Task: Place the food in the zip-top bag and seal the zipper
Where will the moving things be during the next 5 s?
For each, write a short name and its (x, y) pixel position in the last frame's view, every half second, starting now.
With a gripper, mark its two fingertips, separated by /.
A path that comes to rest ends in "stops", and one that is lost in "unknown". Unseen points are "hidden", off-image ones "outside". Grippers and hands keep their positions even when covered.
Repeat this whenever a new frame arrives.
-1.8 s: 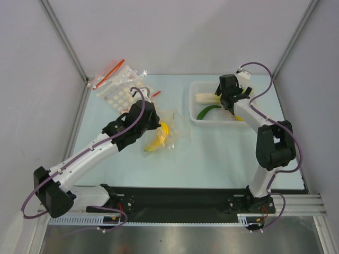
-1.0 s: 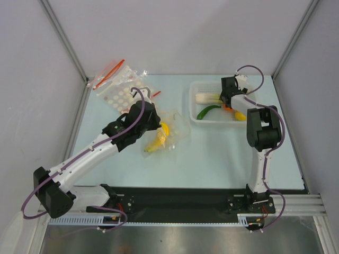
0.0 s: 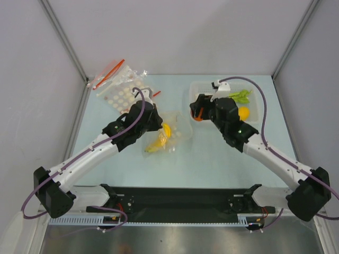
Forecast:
yellow banana: (160, 140) (169, 141) (168, 142) (166, 141) (162, 141) (164, 138) (164, 141) stops
orange: (198, 114) (189, 123) (182, 135) (177, 138) (172, 138) (175, 138) (174, 139) (175, 139) (174, 139) (175, 139) (177, 140)
yellow lemon: (243, 113) (243, 113) (243, 113) (243, 113) hidden (242, 113) (242, 114) (241, 114) (222, 102) (205, 115) (188, 123)
robot's left gripper: (161, 120)/(161, 120) (166, 121)/(166, 121) (170, 120)/(170, 120) (167, 119)/(167, 119) (165, 119)/(165, 119) (165, 119)/(165, 119) (165, 119)/(165, 119) (166, 120)/(166, 120) (165, 120)/(165, 120) (166, 120)/(166, 120) (170, 121)/(170, 121)
robot's right gripper: (192, 104)/(205, 103) (180, 120)/(193, 115) (173, 123)/(189, 116) (181, 119)/(198, 114) (219, 102)/(236, 108) (232, 101)/(247, 110) (234, 103)/(249, 111) (237, 111)/(247, 118) (216, 96)/(228, 101) (197, 120)/(209, 117) (181, 129)/(191, 122)

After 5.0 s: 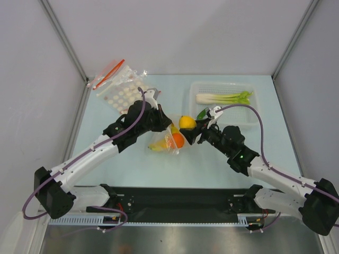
clear dotted zip-top bag: (173, 134) (173, 135) (177, 136) (176, 135) (174, 135) (167, 132) (161, 131) (162, 131) stops
yellow banana: (166, 141) (167, 141) (170, 143) (169, 142) (167, 141) (160, 140) (153, 139) (154, 140) stops
orange: (177, 140) (178, 141) (183, 143) (182, 143) (179, 142) (171, 139) (164, 137) (166, 138) stops
yellow lemon: (187, 123) (183, 124) (179, 127) (171, 134) (163, 139) (155, 136) (148, 135) (149, 136) stops
green chili pepper: (207, 111) (207, 111) (207, 111) (207, 111) (207, 111) (207, 111) (207, 111) (207, 109) (214, 115) (217, 117) (217, 117)
robot's left gripper: (171, 121)/(171, 121) (171, 121)/(171, 121) (176, 124)/(176, 124) (179, 124)/(179, 124) (171, 121)/(171, 121) (162, 118)/(162, 118) (157, 117)/(157, 117) stops
robot's right gripper: (181, 128)/(191, 121) (178, 130)/(187, 122) (172, 134)/(181, 126) (167, 137)/(178, 128) (169, 132)/(180, 123) (188, 114)/(198, 111) (206, 99)/(217, 107) (203, 97)/(210, 106) (204, 97)/(210, 105) (210, 98)/(217, 107) (213, 104)/(220, 117)

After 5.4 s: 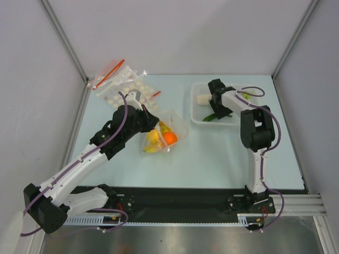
clear dotted zip-top bag: (165, 132) (164, 132) (168, 134) (168, 135) (162, 132) (164, 132) (174, 135) (180, 136) (184, 135) (177, 134) (159, 131)
yellow banana: (159, 140) (158, 141) (160, 141) (160, 142) (155, 141) (157, 140) (165, 139) (173, 139) (177, 141) (171, 144) (151, 144)
orange: (169, 139) (169, 139) (171, 141) (171, 142) (166, 137) (168, 138) (176, 140) (184, 140) (189, 140) (183, 140) (162, 137)
yellow lemon: (154, 137) (153, 137) (156, 137) (156, 137) (151, 136) (153, 137) (162, 137) (170, 138) (175, 139) (167, 140) (146, 139)
green chili pepper: (216, 116) (218, 109) (211, 110) (197, 116) (182, 130) (176, 138) (182, 139) (185, 137) (184, 136) (173, 143) (153, 140)
robot's left gripper: (158, 119)/(158, 119) (158, 119)/(158, 119) (161, 120)/(161, 120) (168, 122)/(168, 122) (156, 119)/(156, 119) (159, 117)/(159, 117) (175, 125)/(175, 125) (181, 129)/(181, 129) (184, 128)/(184, 128) (173, 122)/(173, 122) (150, 116)/(150, 116)
robot's right gripper: (215, 108)/(220, 117) (225, 104)/(226, 106) (229, 93)/(231, 95) (193, 112)/(195, 111) (172, 129)/(173, 127) (168, 136)/(170, 135) (175, 129)/(176, 130) (182, 128)/(183, 129) (184, 122)/(185, 123) (180, 118)/(186, 122) (193, 112)/(200, 111)

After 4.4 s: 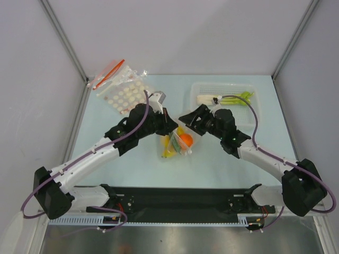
clear dotted zip-top bag: (180, 135) (161, 132) (152, 129) (152, 130) (155, 131) (158, 131) (162, 130) (170, 131) (175, 132) (180, 132) (182, 133)
yellow banana: (174, 144) (154, 144) (148, 143) (147, 144) (149, 143) (151, 141) (157, 140) (168, 139) (174, 142) (179, 146) (182, 148)
orange: (185, 141) (165, 137) (157, 134) (156, 135) (160, 136) (163, 137) (166, 136) (173, 136) (176, 134) (179, 132) (181, 131)
yellow lemon: (169, 140) (149, 140) (141, 139) (140, 140) (144, 139) (147, 137) (152, 136) (163, 137) (171, 139) (179, 141) (183, 142)
green chili pepper: (175, 143) (156, 141) (148, 139) (147, 140) (150, 140) (152, 140) (155, 140) (163, 140) hidden hidden hidden
robot's left gripper: (177, 125)/(177, 125) (153, 117)/(153, 117) (143, 116)/(143, 116) (144, 116)/(144, 116) (146, 117)/(146, 117) (152, 118)/(152, 118) (156, 119)/(156, 119) (171, 121)/(171, 121) (173, 122)/(188, 128) (169, 124)/(185, 135) (167, 143)/(181, 158)
robot's right gripper: (180, 118)/(187, 124) (190, 113)/(196, 113) (190, 117)/(202, 115) (184, 121)/(196, 118) (182, 122)/(192, 118) (177, 125)/(187, 123) (179, 127)/(179, 127) (183, 125)/(183, 125) (189, 124)/(189, 124) stops

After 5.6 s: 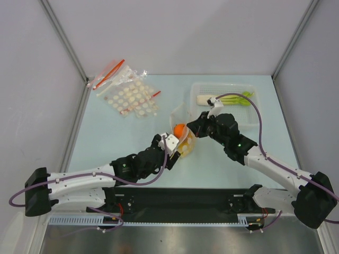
clear dotted zip-top bag: (182, 133) (180, 133) (177, 151) (178, 158) (179, 162) (180, 163) (182, 167) (181, 171) (172, 169) (157, 159) (152, 154)
yellow banana: (182, 148) (181, 148) (172, 167) (173, 172) (174, 174) (175, 175) (177, 177) (177, 180) (167, 181) (154, 170) (150, 164)
orange: (181, 131) (181, 131) (179, 149) (183, 153) (185, 156) (185, 157) (187, 160) (189, 165) (181, 167) (166, 157) (161, 151)
yellow lemon: (183, 142) (183, 143) (165, 162) (168, 168) (170, 172) (171, 173) (171, 174) (168, 175) (159, 175) (147, 164) (144, 159)
green chili pepper: hidden hidden (168, 155) (172, 161) hidden hidden (175, 169) (174, 168) (167, 166) (151, 155) (146, 150)
robot's left gripper: (166, 143)/(178, 154) (172, 148)/(172, 148) (169, 148)/(169, 148) (175, 157)/(175, 157) (179, 163)/(179, 163) (180, 165)/(180, 165) (176, 158)/(180, 168) (177, 162)/(177, 162) (161, 153)/(161, 153) (129, 140)/(129, 140) (117, 143)/(117, 143)
robot's right gripper: (188, 124)/(188, 124) (191, 123)/(191, 123) (196, 123)/(200, 121) (182, 147)/(184, 137) (177, 164)/(176, 153) (174, 160)/(174, 160) (175, 158)/(175, 158) (175, 158)/(175, 158) (174, 154)/(174, 154) (177, 146)/(177, 146) (180, 141)/(180, 141)

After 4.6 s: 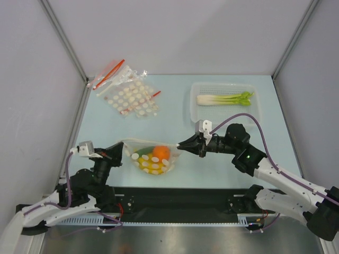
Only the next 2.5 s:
clear dotted zip-top bag: (152, 156) (152, 154) (163, 146) (180, 136) (191, 134) (191, 134)
yellow banana: (150, 166) (150, 164) (164, 157) (182, 148) (189, 146) (189, 146)
orange: (161, 153) (161, 150) (173, 142) (190, 134) (199, 132) (199, 132)
yellow lemon: (144, 160) (144, 159) (158, 152) (176, 144) (184, 142) (184, 142)
green chili pepper: (146, 151) (146, 150) (159, 143) (177, 134) (186, 132) (186, 132)
robot's left gripper: (121, 142)/(121, 142) (117, 143)/(117, 143) (126, 139)/(126, 139) (144, 125)/(144, 125) (151, 120)/(165, 122) (136, 123)/(153, 127)
robot's right gripper: (178, 145)/(178, 145) (181, 140)/(181, 140) (190, 129)/(190, 129) (208, 117)/(208, 117) (214, 113)/(229, 113) (228, 105)/(244, 112)

